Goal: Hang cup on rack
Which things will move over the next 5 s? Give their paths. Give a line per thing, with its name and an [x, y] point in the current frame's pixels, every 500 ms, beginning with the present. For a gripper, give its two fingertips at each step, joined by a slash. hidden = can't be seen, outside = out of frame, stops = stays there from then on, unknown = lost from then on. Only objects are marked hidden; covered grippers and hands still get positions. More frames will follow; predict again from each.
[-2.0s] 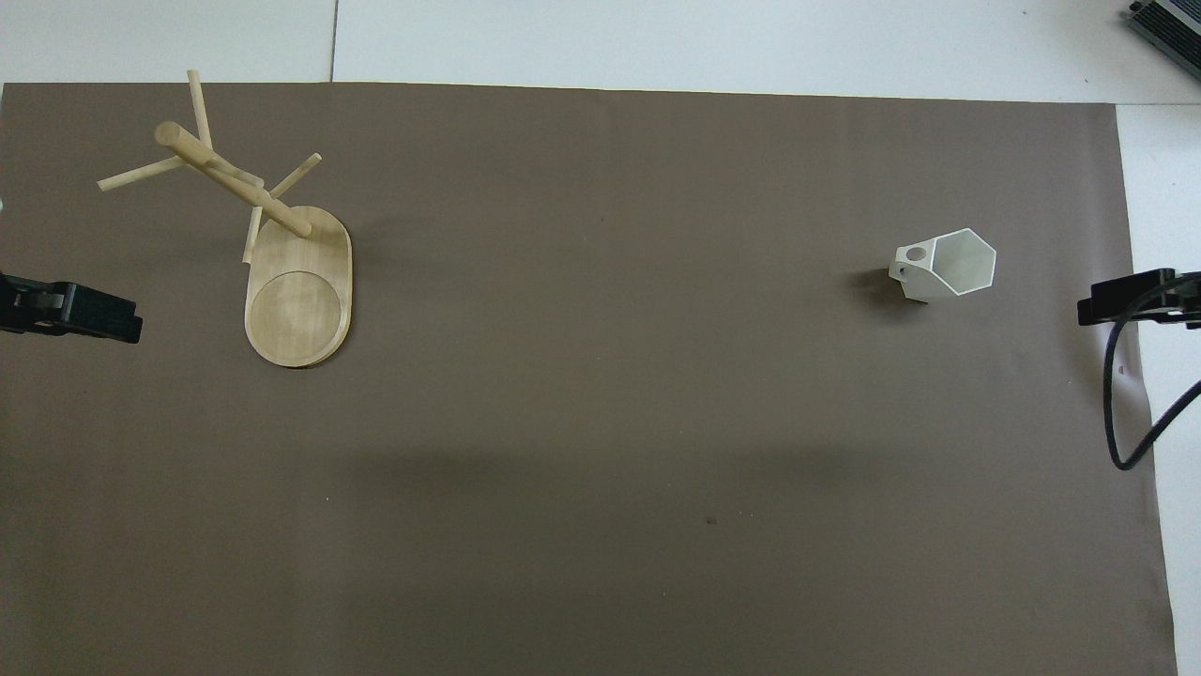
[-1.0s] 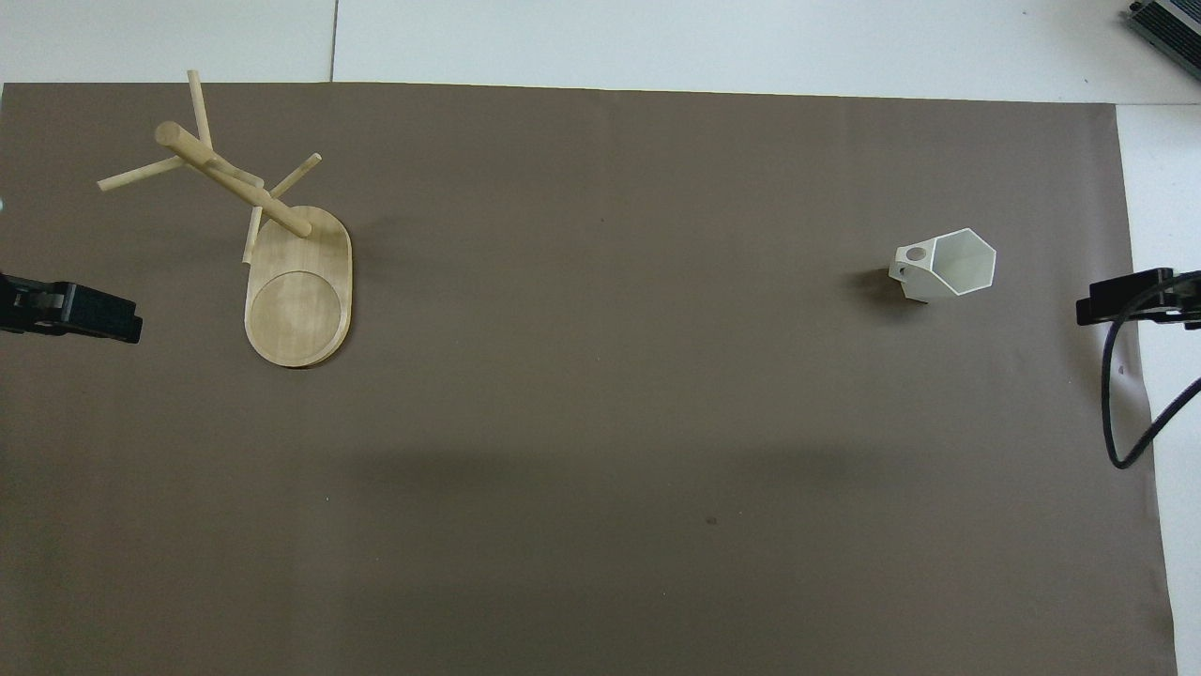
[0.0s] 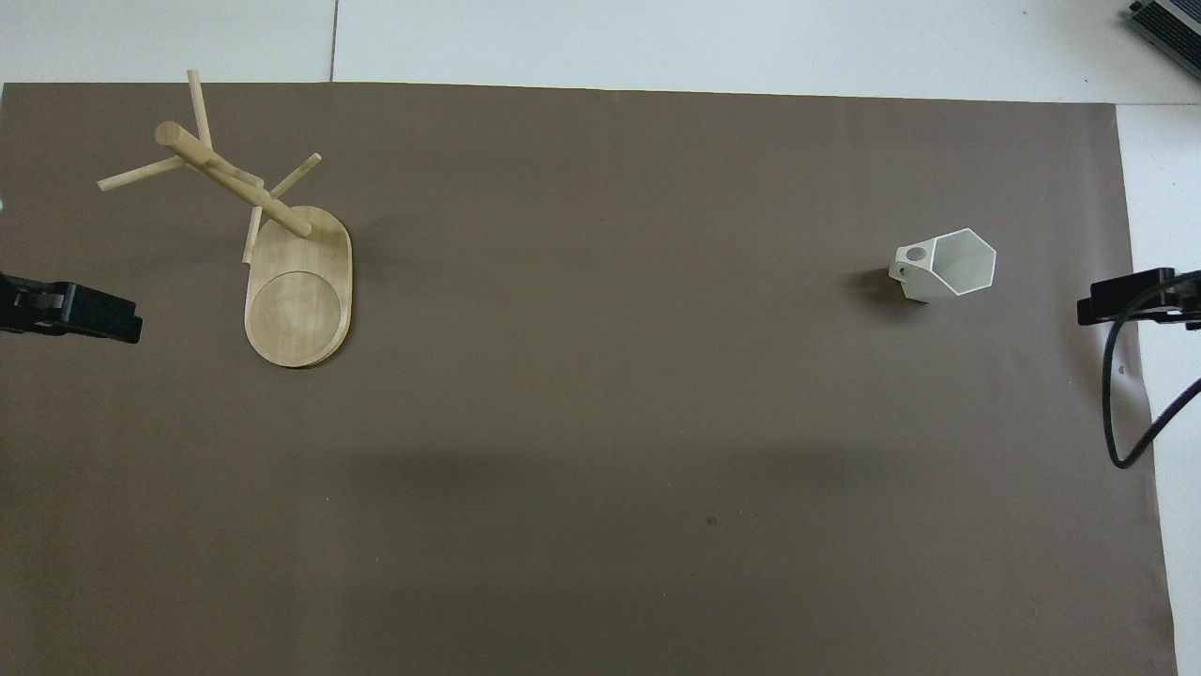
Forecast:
robot's right gripper: [1187, 318]/[1086, 313] [1186, 318]/[1085, 313] [1186, 318]/[1085, 313] outside/[1100, 304] [1159, 266]/[1069, 264] [1082, 255]/[1006, 244] [1053, 258]/[983, 244] [1033, 261]/[965, 248] [1028, 260]/[964, 247] [1021, 255]/[963, 243] [1012, 255]/[958, 245]

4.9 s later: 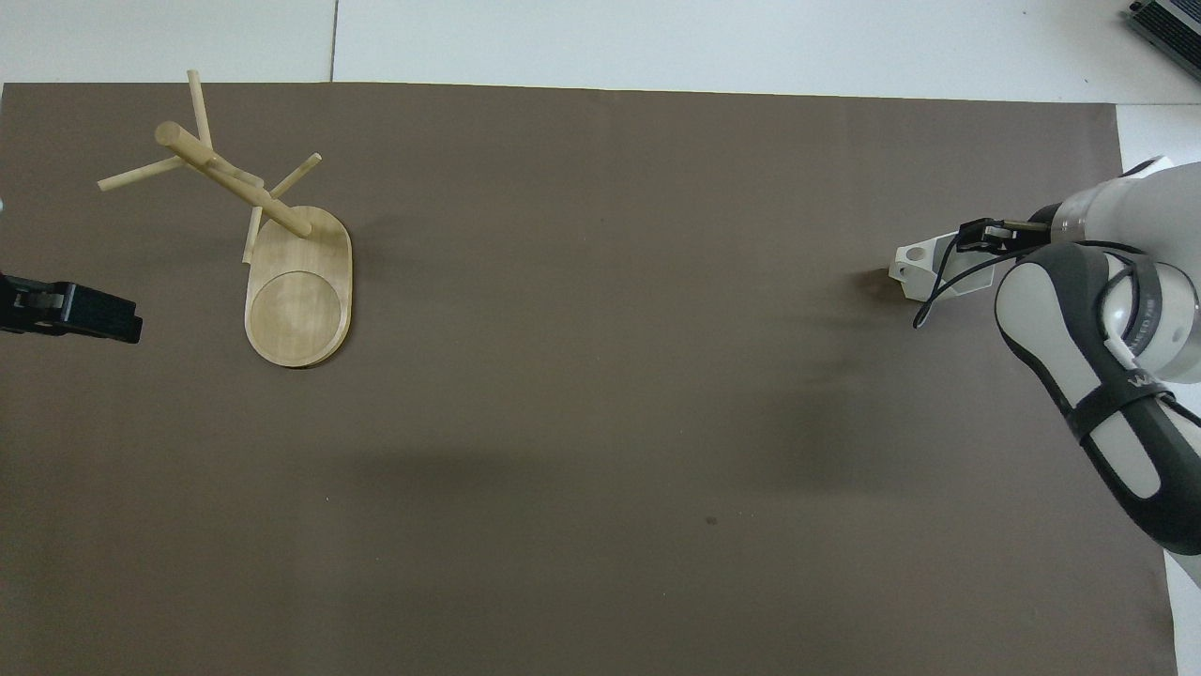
white faceted cup: [942, 265] [942, 265] [942, 264] [939, 258] [936, 253] [936, 253] [935, 251] [933, 246] [872, 227] [694, 180] [600, 165]
robot's left gripper: [127, 329]/[18, 320] [127, 329]/[18, 320] [127, 329]/[18, 320] [127, 329]/[18, 320] [127, 329]/[18, 320] [127, 329]/[18, 320] [127, 329]/[18, 320] [127, 329]/[18, 320] [127, 329]/[18, 320] [127, 329]/[18, 320] [90, 377]/outside
robot's right gripper: [1014, 255]/[959, 245] [998, 253]/[958, 246] [985, 252]/[964, 248] [976, 251]/[964, 249] [977, 251]/[964, 249] [976, 251]/[964, 249] [974, 250]/[965, 249] [968, 248]/[965, 247] [913, 234]/[910, 234] [738, 175]/[736, 175] [586, 172]/[583, 171]

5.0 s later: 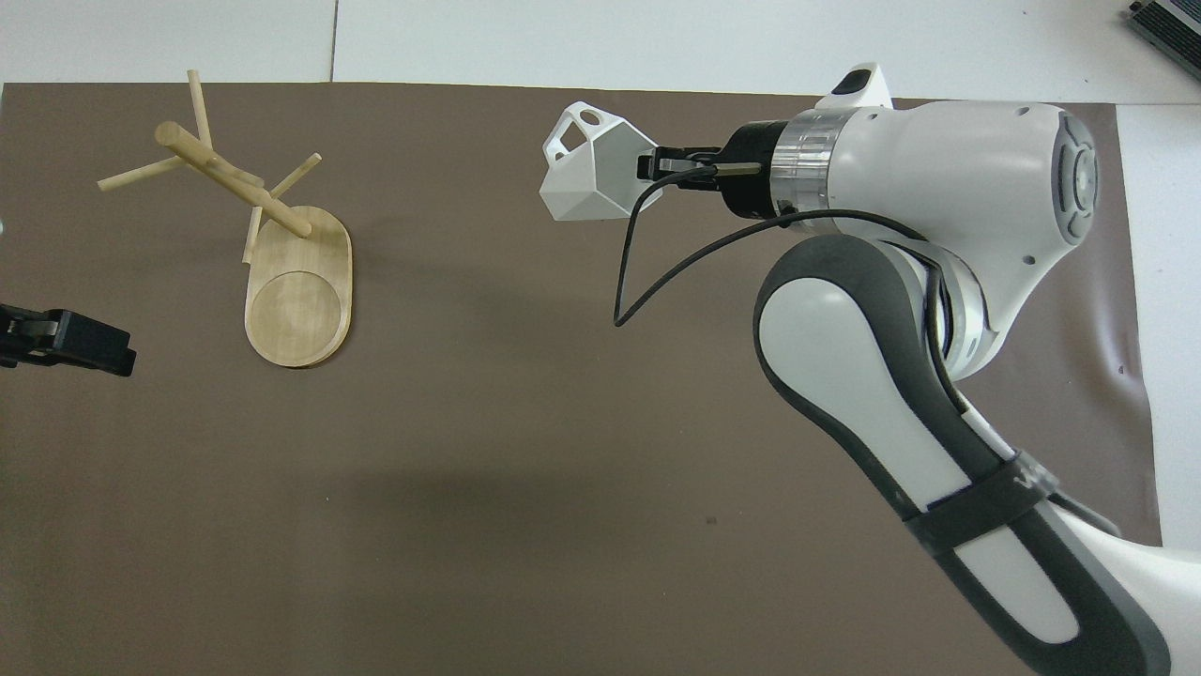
white faceted cup: [600, 165] [415, 203] [410, 226] [393, 239] [345, 279] [339, 295] stops
robot's left gripper: [87, 380]/outside [151, 386]/[57, 446] [166, 401]/[97, 497] [139, 335]/[114, 448] [150, 255]/[155, 365] [224, 235]/[231, 344] [262, 242]/[267, 351] [298, 253]/[299, 363] [315, 261]/[315, 373] [321, 263]/[320, 375] [329, 273]/[330, 361]
robot's right gripper: [576, 173]/[573, 173] [470, 191]/[467, 192] [464, 190]/[460, 193] [423, 220]/[419, 222] [400, 241]/[397, 244] [394, 256]/[391, 259] [393, 256]/[389, 259] stops

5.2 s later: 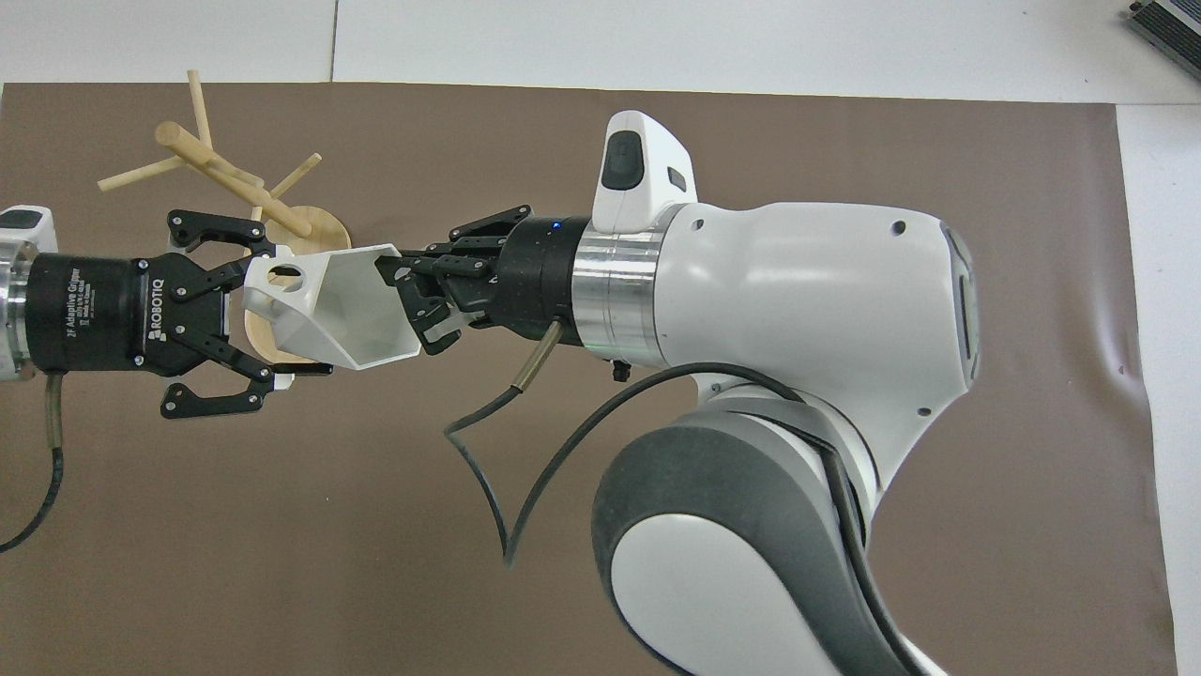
white faceted cup: [334, 306] [333, 312] [334, 322] [337, 332] [320, 319] [342, 297] [325, 263] [311, 239] [301, 215] [304, 206] [298, 202]
robot's left gripper: [327, 273]/[328, 361] [329, 281]/[328, 369] [331, 292]/[328, 379] [322, 318]/[318, 399] [286, 320]/[295, 389] [308, 295]/[339, 347] [286, 272]/[327, 315] [277, 254]/[322, 291] [264, 230]/[313, 262] [269, 225]/[318, 256] [260, 220]/[309, 250]
robot's right gripper: [388, 266]/[385, 269] [399, 257]/[376, 275] [440, 230]/[359, 295] [473, 208]/[392, 267] [644, 179]/[572, 211] [833, 211]/[758, 228] [920, 262]/[840, 268] [1023, 294]/[937, 296] [1078, 317]/[985, 316] [1164, 323]/[1067, 312] [1176, 290]/[1078, 279]

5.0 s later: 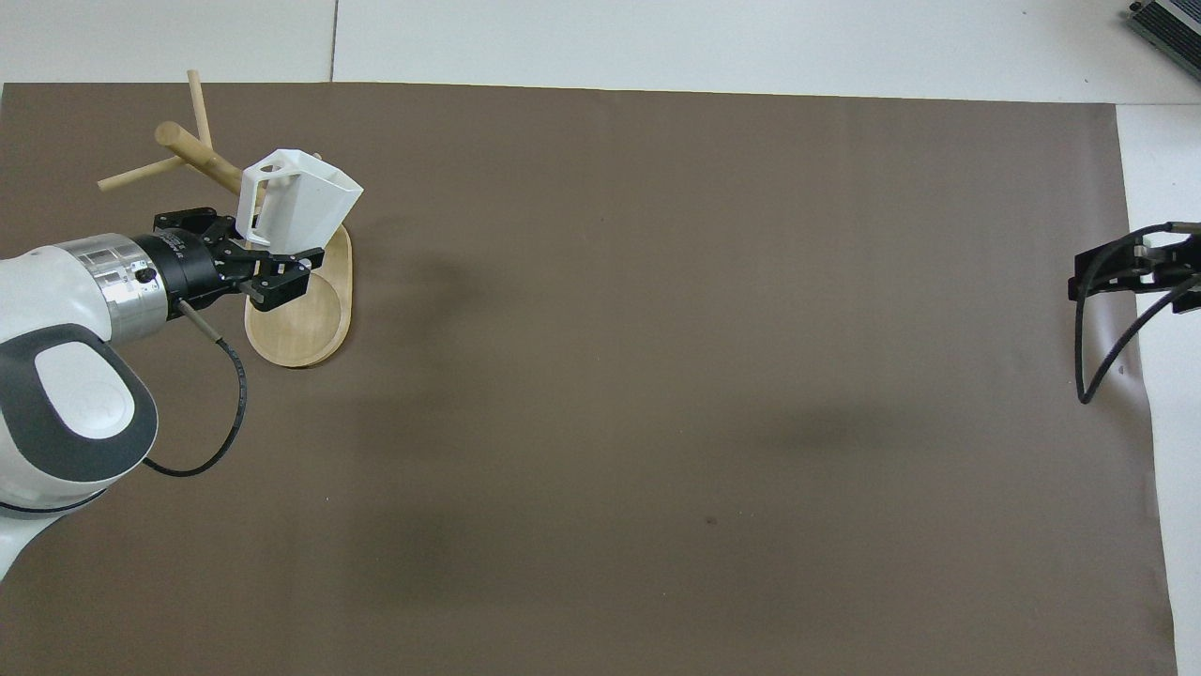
white faceted cup: [298, 203] [289, 197] [272, 190] stops
robot's left gripper: [260, 220]/[310, 250] [255, 217]/[305, 245] [239, 211]/[290, 238] [231, 211]/[282, 237] [207, 208]/[273, 240] [198, 223]/[260, 264] [150, 258]/[206, 318] [106, 268]/[130, 358] [56, 271]/[13, 362] [39, 282]/outside [77, 311]/outside
robot's right gripper: [1176, 291]/[1078, 280] [1196, 277]/[1093, 265] outside/[1097, 257] outside/[1117, 263] outside/[1125, 267] outside/[1120, 275] outside/[1121, 277] outside/[1120, 279] outside/[1116, 297] stops

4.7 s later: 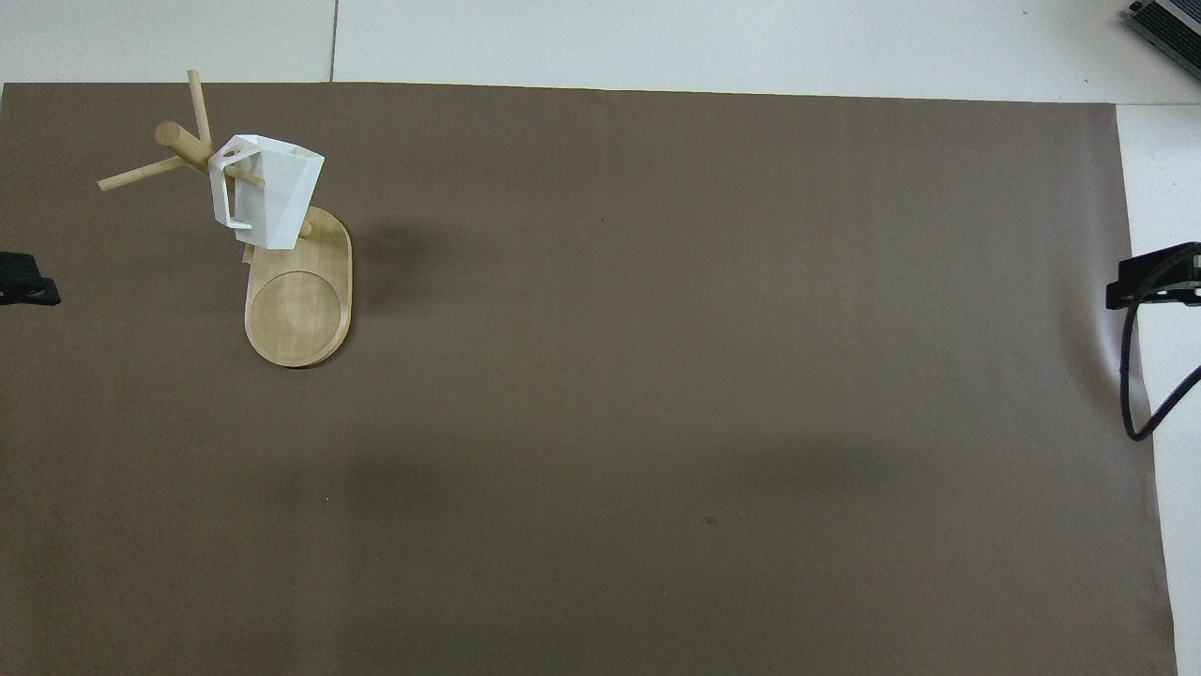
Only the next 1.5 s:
robot's left gripper: [42, 292]/outside [91, 324]/outside [99, 329]/outside [96, 333]/outside

